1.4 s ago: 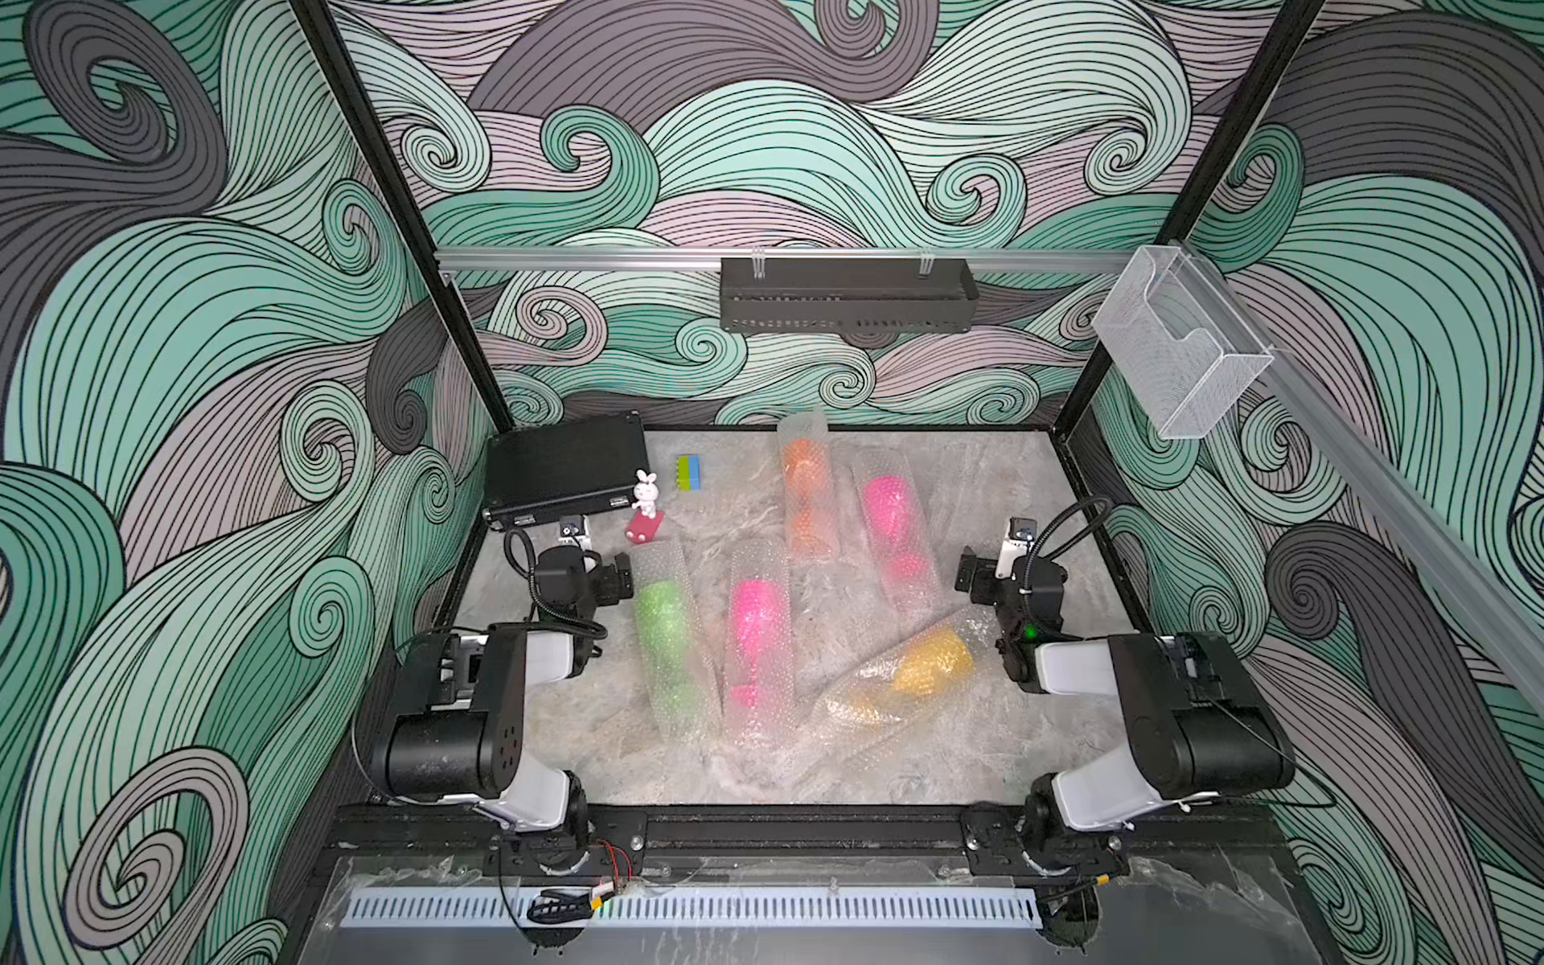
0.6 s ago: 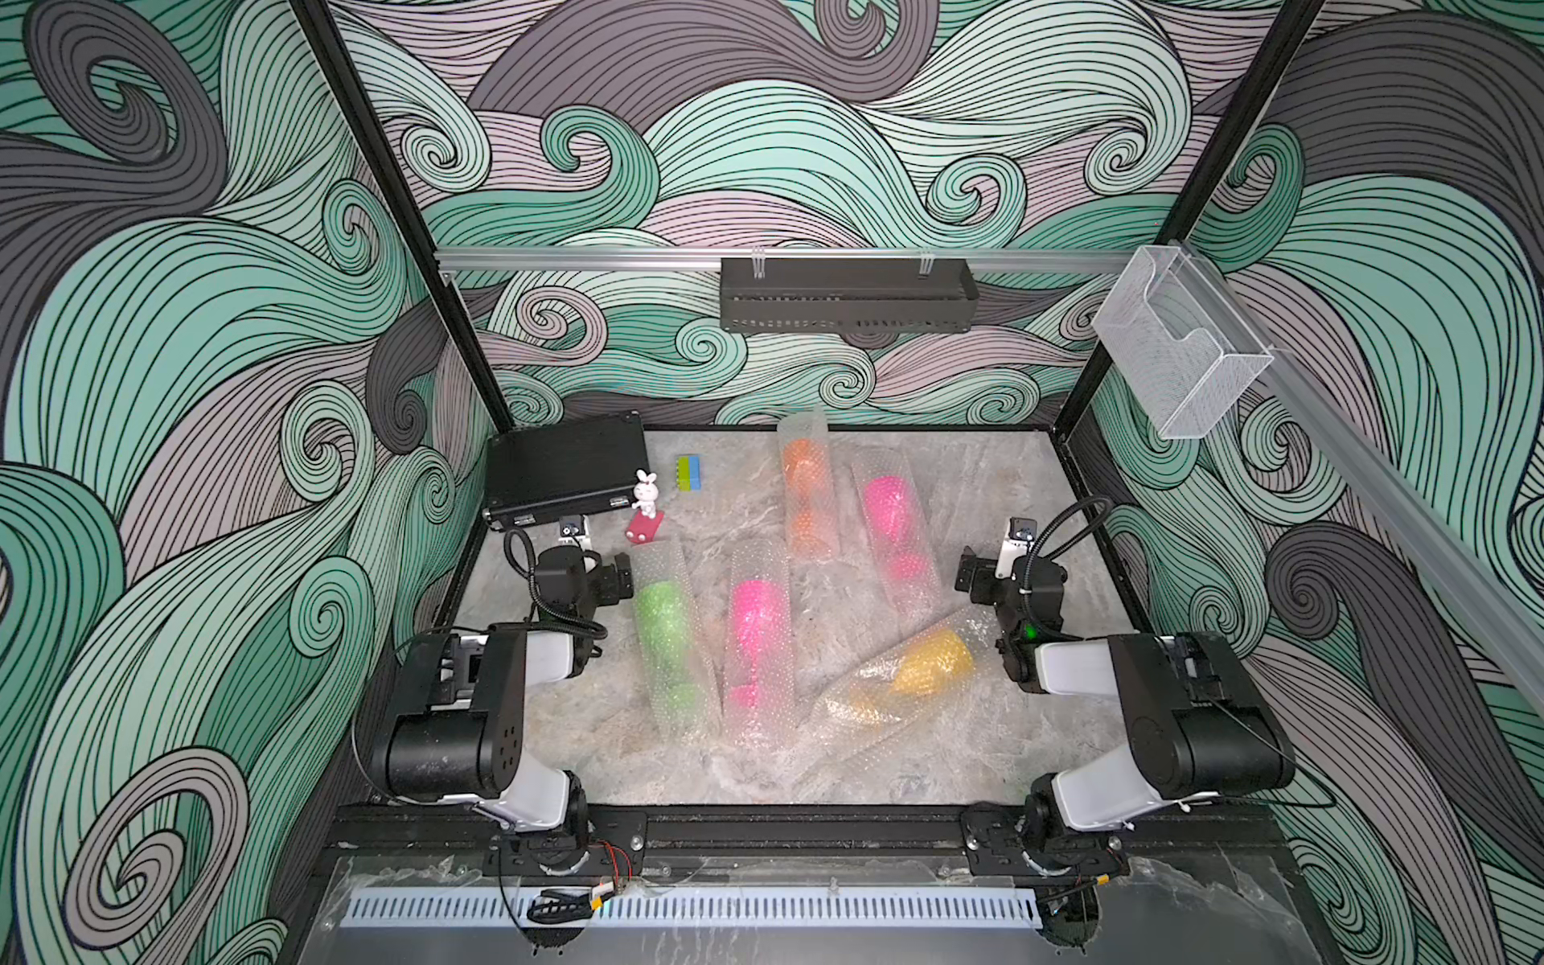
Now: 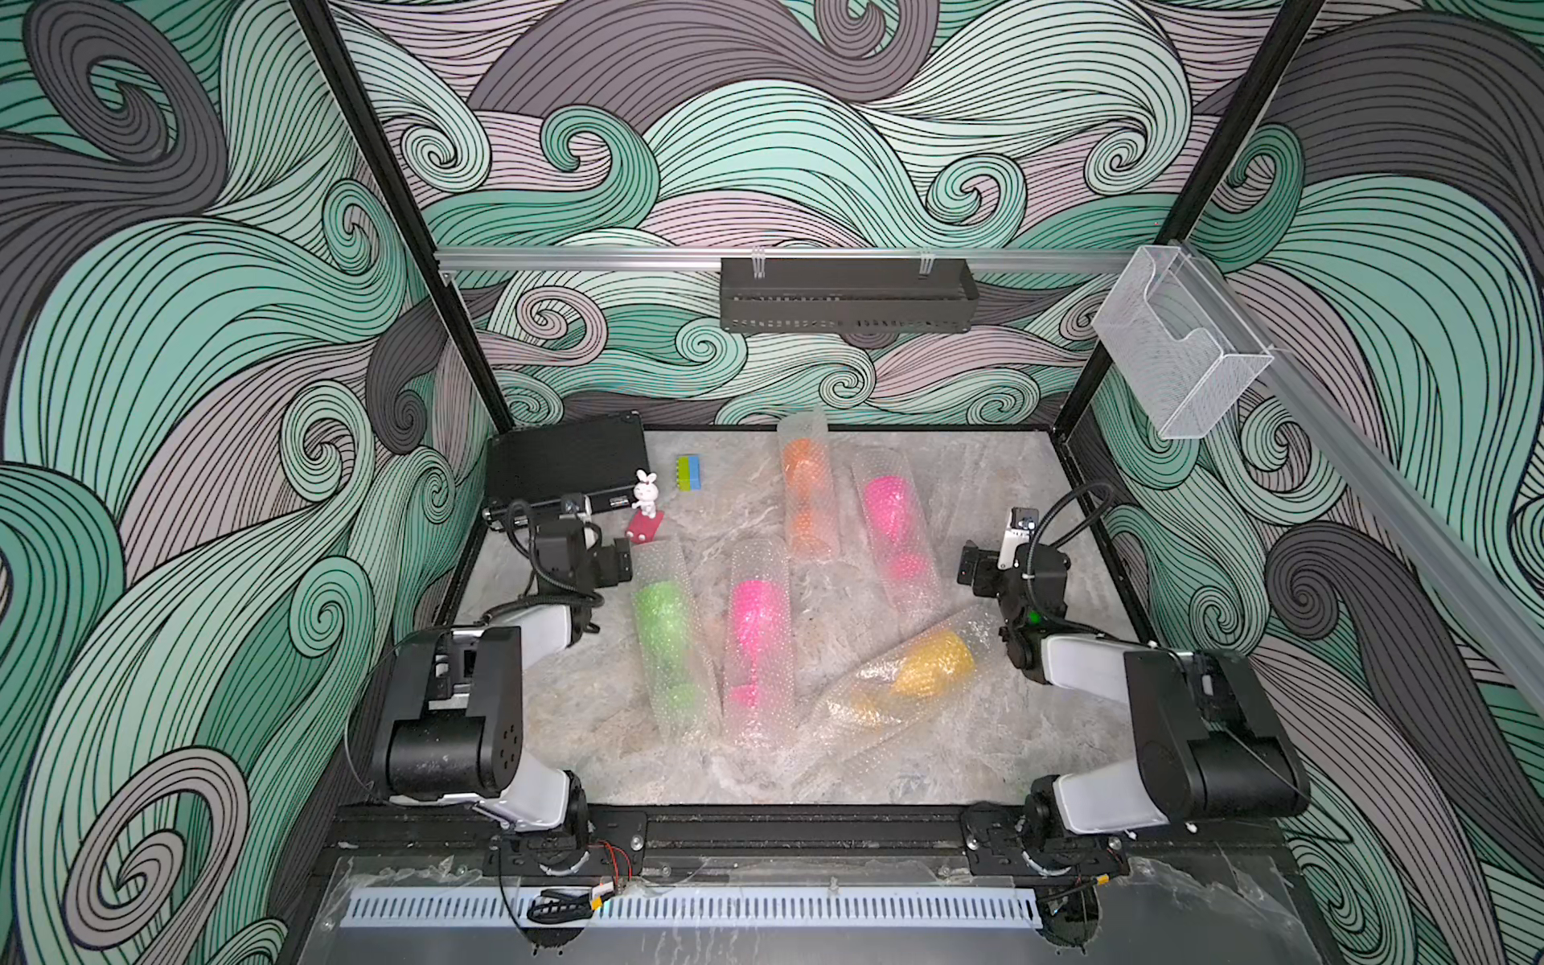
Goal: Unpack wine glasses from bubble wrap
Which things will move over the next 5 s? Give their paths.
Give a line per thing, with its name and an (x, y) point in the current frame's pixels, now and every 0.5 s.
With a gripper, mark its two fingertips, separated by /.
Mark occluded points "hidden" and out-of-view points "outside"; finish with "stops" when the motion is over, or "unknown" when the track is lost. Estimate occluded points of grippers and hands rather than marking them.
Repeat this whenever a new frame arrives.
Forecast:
robot's left gripper: (566, 551)/(621, 545) (588, 495)/(636, 484) (671, 499)/(716, 489) (736, 512)/(779, 505) (777, 511)/(819, 505) (795, 510)/(835, 503) (824, 529)/(859, 524) (849, 545)/(879, 541) (861, 553)/(882, 552) (878, 559)/(880, 559) (878, 559)/(880, 559)
robot's right gripper: (968, 544)/(1027, 550) (962, 481)/(1009, 486) (904, 520)/(942, 520) (906, 527)/(930, 527) (905, 526)/(907, 526) (889, 519)/(889, 520) (885, 530)/(887, 530) (889, 533)/(891, 534) (893, 538)/(895, 539) (894, 542)/(899, 544) (891, 535)/(908, 538)

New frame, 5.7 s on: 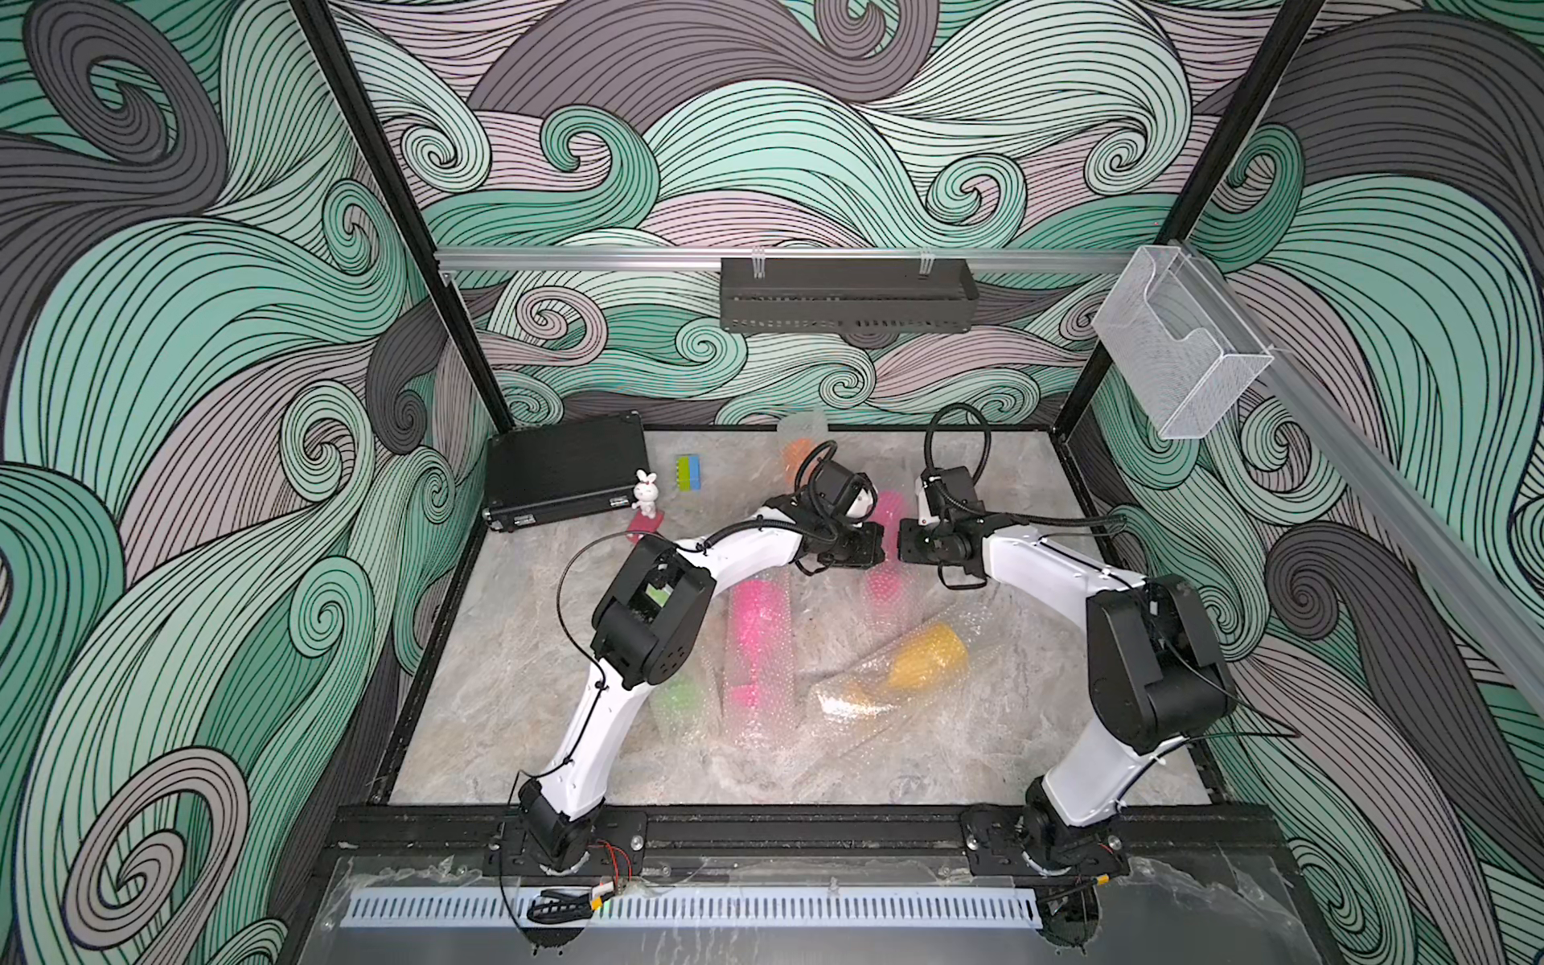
clear bubble wrap sheet: (885, 540) (883, 540) (885, 543) (883, 544) (883, 545) (885, 545) (888, 548) (890, 548) (893, 548) (906, 543) (924, 536)
robot's right gripper: (900, 542)/(917, 544) (896, 535)/(913, 538) (889, 522)/(906, 524) (889, 522)/(902, 526) (892, 518)/(904, 524) (896, 516)/(907, 523) (902, 509)/(912, 517) (904, 526)/(916, 533) (912, 533)/(929, 540) (931, 539)/(932, 540) (984, 528)/(985, 529)

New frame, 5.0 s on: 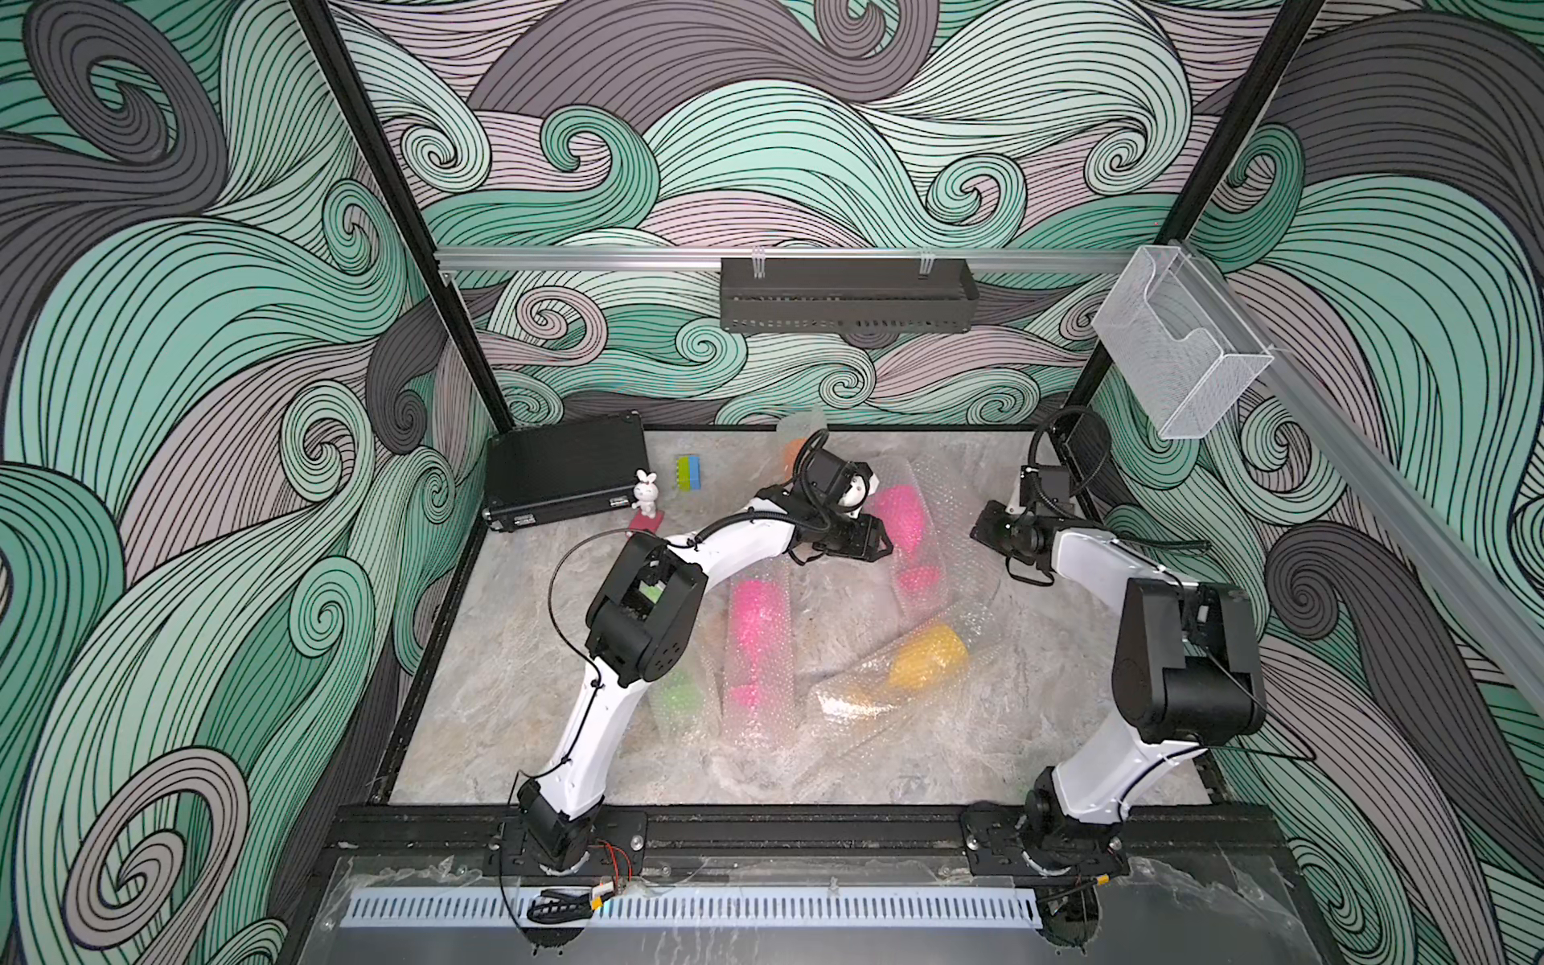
pink wine glass: (907, 536) (963, 531) (967, 528) (944, 526) (920, 524) (906, 521) (902, 521) (901, 519) (900, 517) (893, 502) (852, 504)
clear bubble wrap sheet: (924, 536) (950, 531) (955, 528) (936, 528) (916, 528) (902, 528) stops
robot's left gripper: (867, 545)/(890, 548) (864, 533)/(887, 535) (865, 534)/(888, 535) (862, 525)/(885, 525) (843, 528)/(866, 526) (828, 516)/(850, 512) (827, 520)/(849, 516) (824, 515)/(846, 510) (824, 514)/(846, 508) (806, 485)/(826, 476) (790, 458)/(808, 445)
robot's right gripper: (984, 528)/(985, 529) (1019, 530)/(1026, 535) (1019, 521)/(1040, 534) (970, 532)/(992, 547) (908, 512)/(931, 520) (897, 510)/(920, 516) (896, 526)/(920, 530) (892, 543)/(911, 546) (895, 546)/(904, 547) (893, 527)/(901, 526) (855, 535)/(862, 529)

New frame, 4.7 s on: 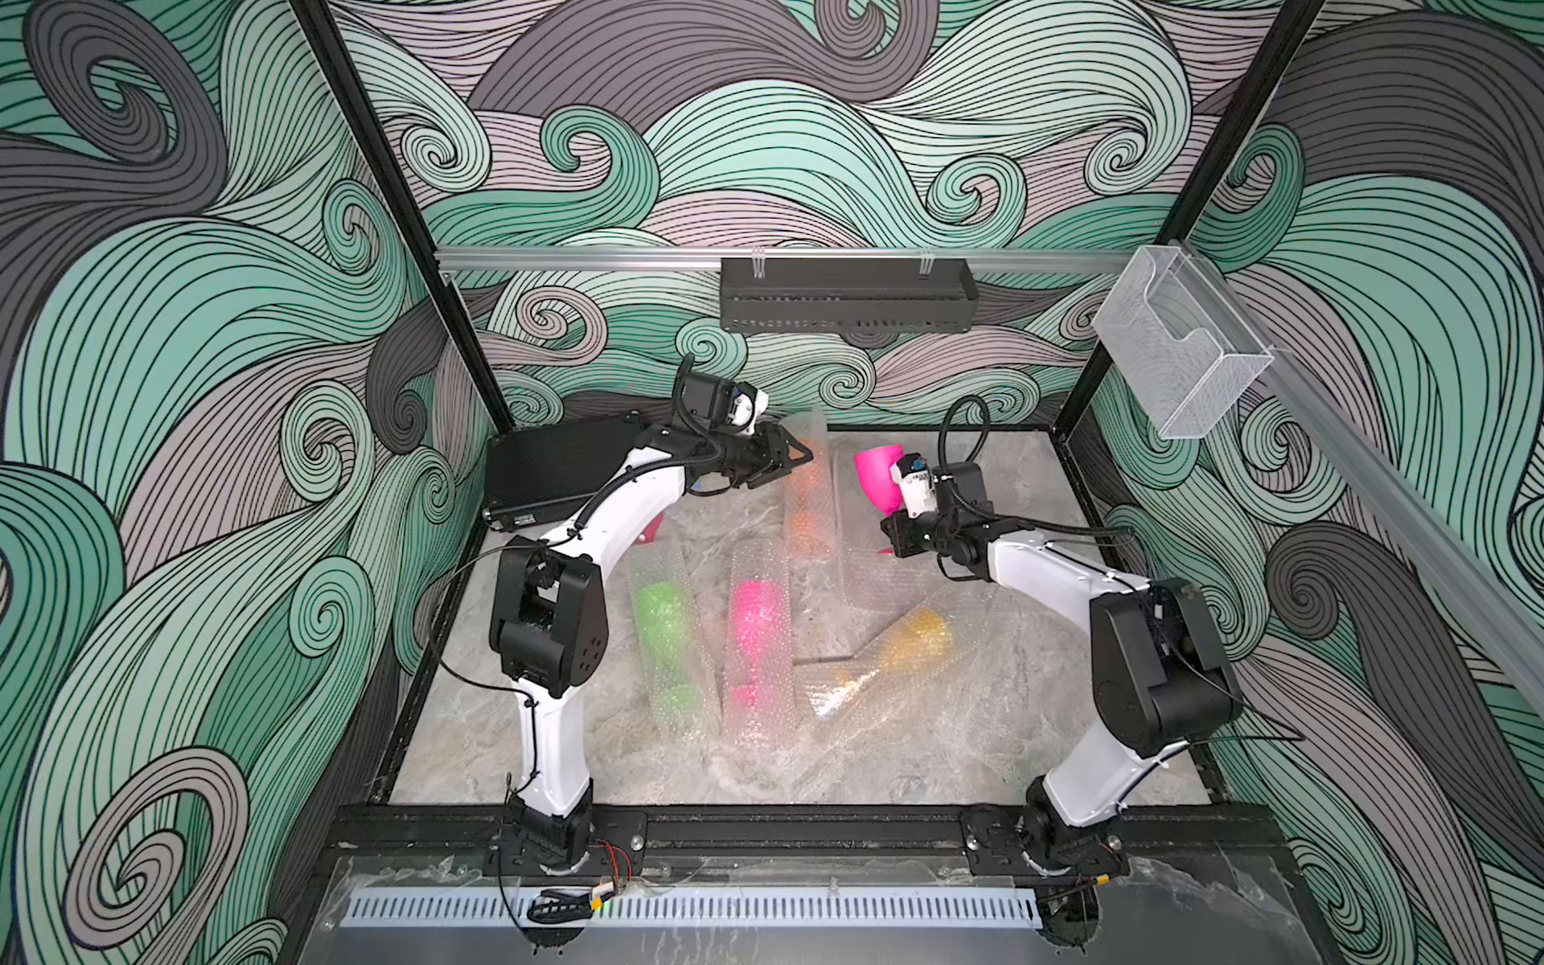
pink wine glass: (888, 495) (832, 509) (825, 506) (819, 504) (816, 504) (798, 493) (751, 453) (732, 447) (726, 453) (725, 462) (724, 468)
robot's left gripper: (793, 469)/(812, 457) (788, 469)/(807, 456) (779, 484)/(797, 473) (783, 483)/(790, 479) (780, 484)/(781, 483) (759, 474)/(760, 473) (706, 442)/(707, 442) (687, 430)/(688, 429) (704, 436)/(705, 436) (695, 435)/(717, 435) (691, 423)/(722, 422)
robot's right gripper: (881, 525)/(889, 523) (840, 537)/(847, 530) (836, 531)/(843, 523) (826, 535)/(833, 527) (821, 535)/(833, 521) (816, 537)/(844, 504) (827, 518)/(860, 490) (829, 524)/(864, 505) (828, 526)/(863, 510) stops

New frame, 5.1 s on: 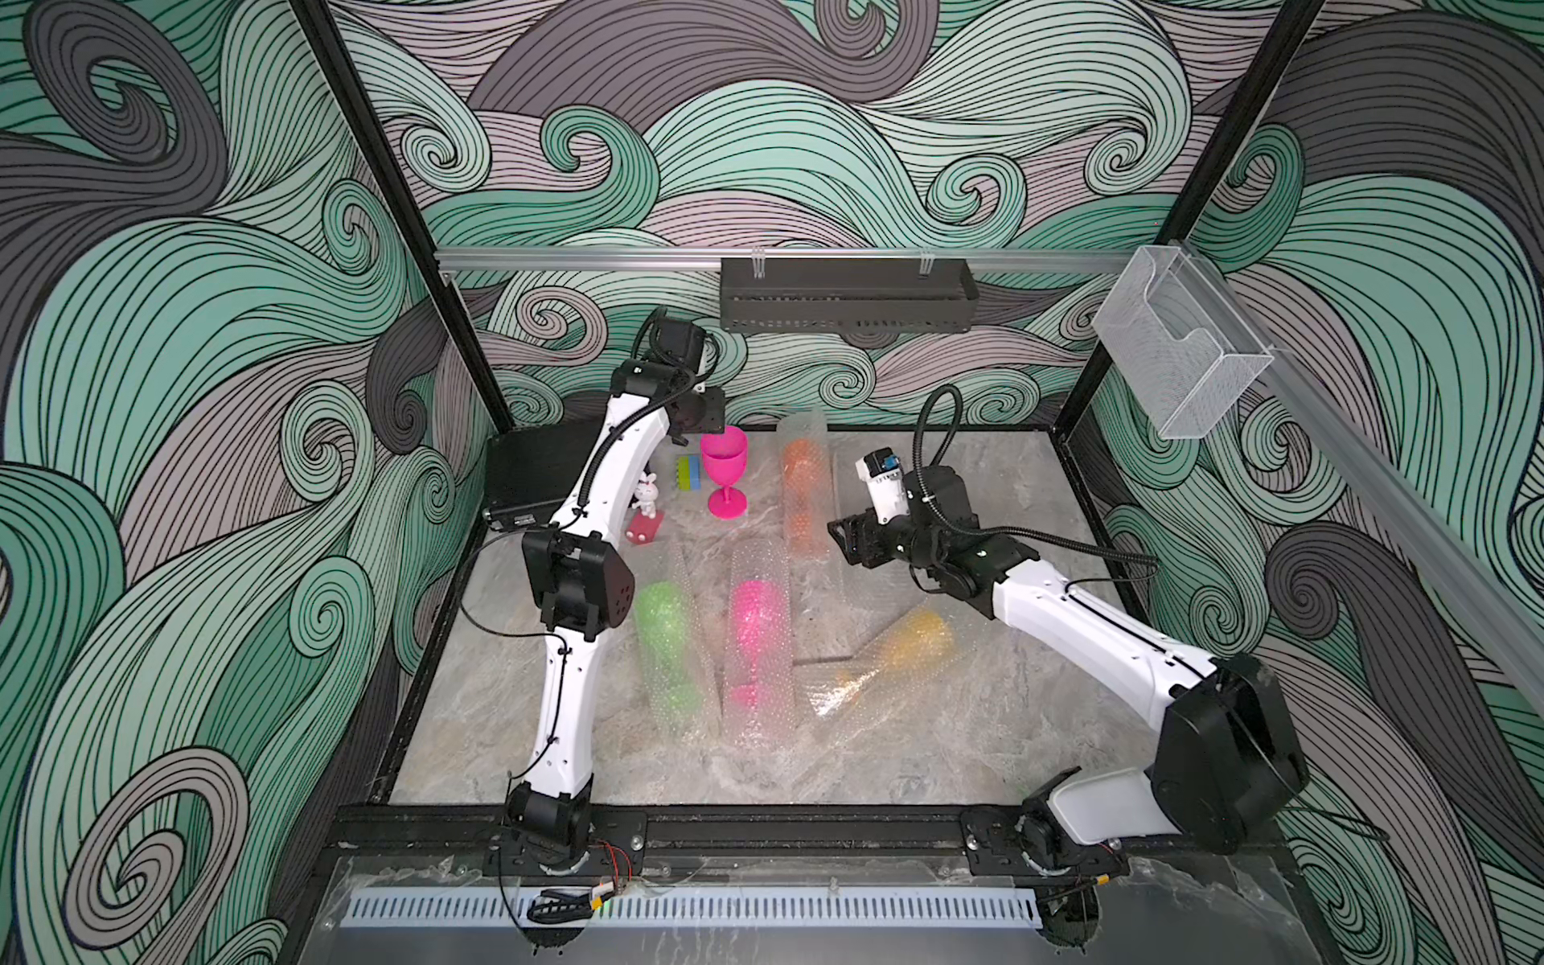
yellow wine glass in bubble wrap: (883, 663) (883, 663) (883, 663) (883, 663) (887, 666) (889, 666) (888, 665) (889, 666) (897, 662) (877, 642) (869, 635)
robot's left gripper: (691, 419)/(722, 418) (719, 442)/(751, 441) (775, 523)/(803, 522) (797, 539)/(824, 538) (800, 540)/(826, 539) (821, 568)/(846, 567) (824, 571)/(848, 570) (823, 573)/(847, 572) (823, 574)/(846, 573) (823, 574)/(846, 572) (817, 587)/(841, 585)
robot's right gripper: (830, 527)/(865, 514) (862, 545)/(900, 544) (910, 610)/(951, 620) (892, 635)/(929, 653) (910, 648)/(937, 657) (933, 651)/(943, 654) (922, 652)/(951, 661) (910, 652)/(932, 662) (928, 655)/(929, 655) (908, 626)/(909, 626) (886, 618)/(886, 618)

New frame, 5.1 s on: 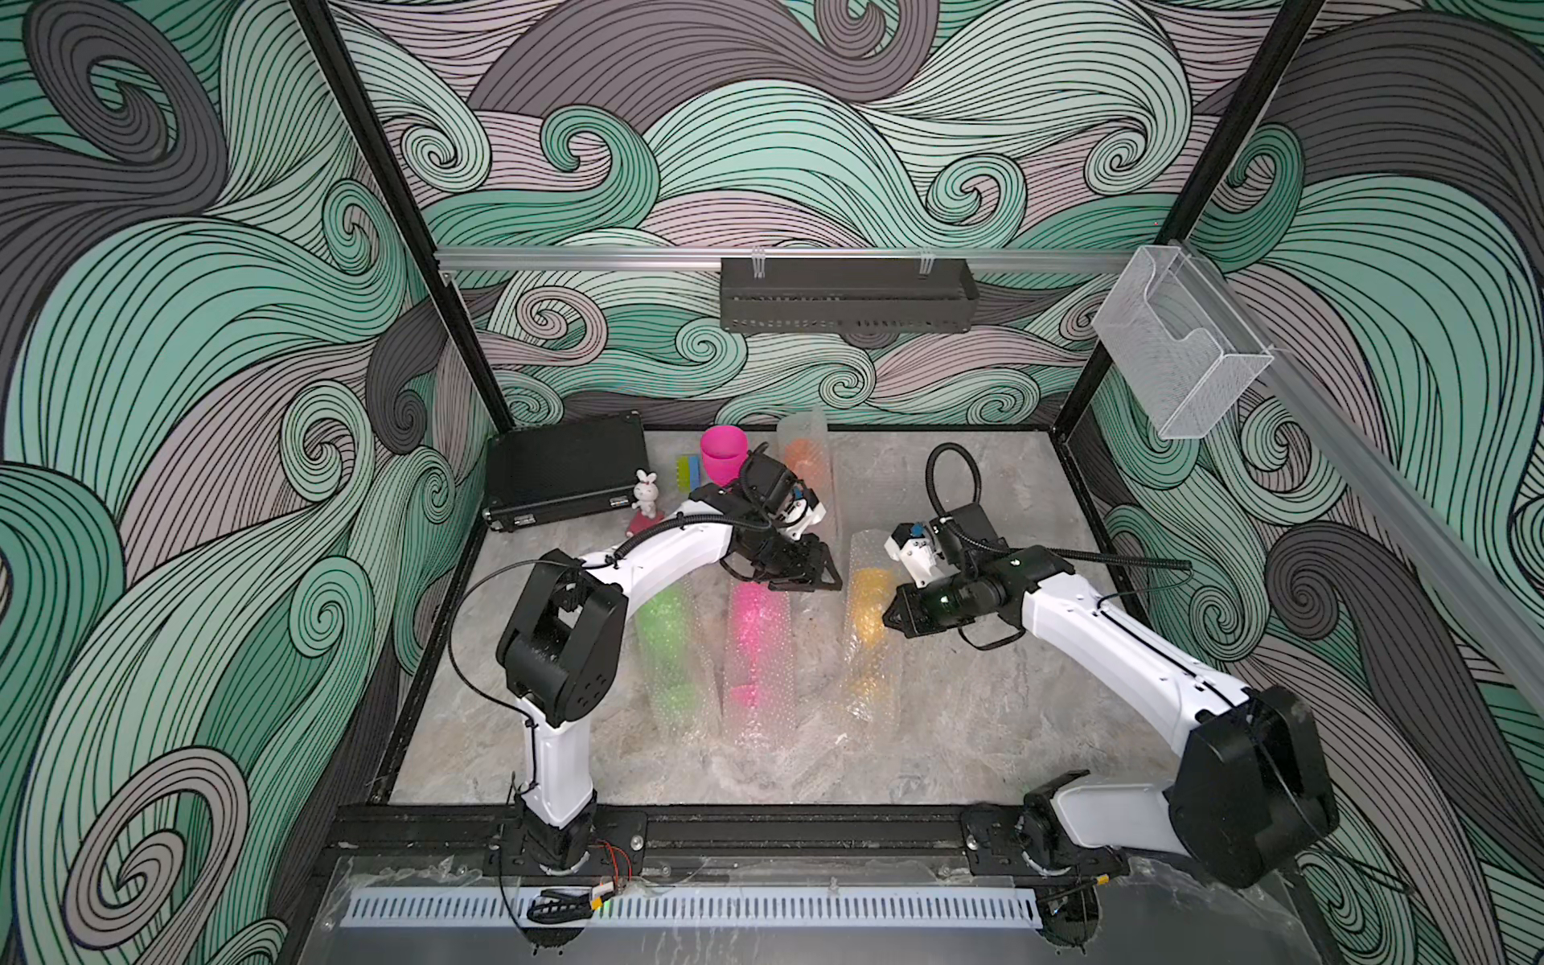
robot's left gripper: (817, 588)/(840, 586) (816, 608)/(838, 604) (833, 622)/(855, 618) (847, 633)/(869, 630) (853, 641)/(877, 638) (856, 643)/(862, 642) stops
robot's right gripper: (884, 621)/(887, 620) (886, 623)/(910, 619) (890, 650)/(906, 648) (893, 653)/(894, 653) (882, 650)/(883, 650) (882, 647)/(883, 647) (878, 647)/(895, 646) (877, 632)/(897, 630) (881, 621)/(896, 619) (867, 622)/(889, 619) (877, 611)/(884, 610)

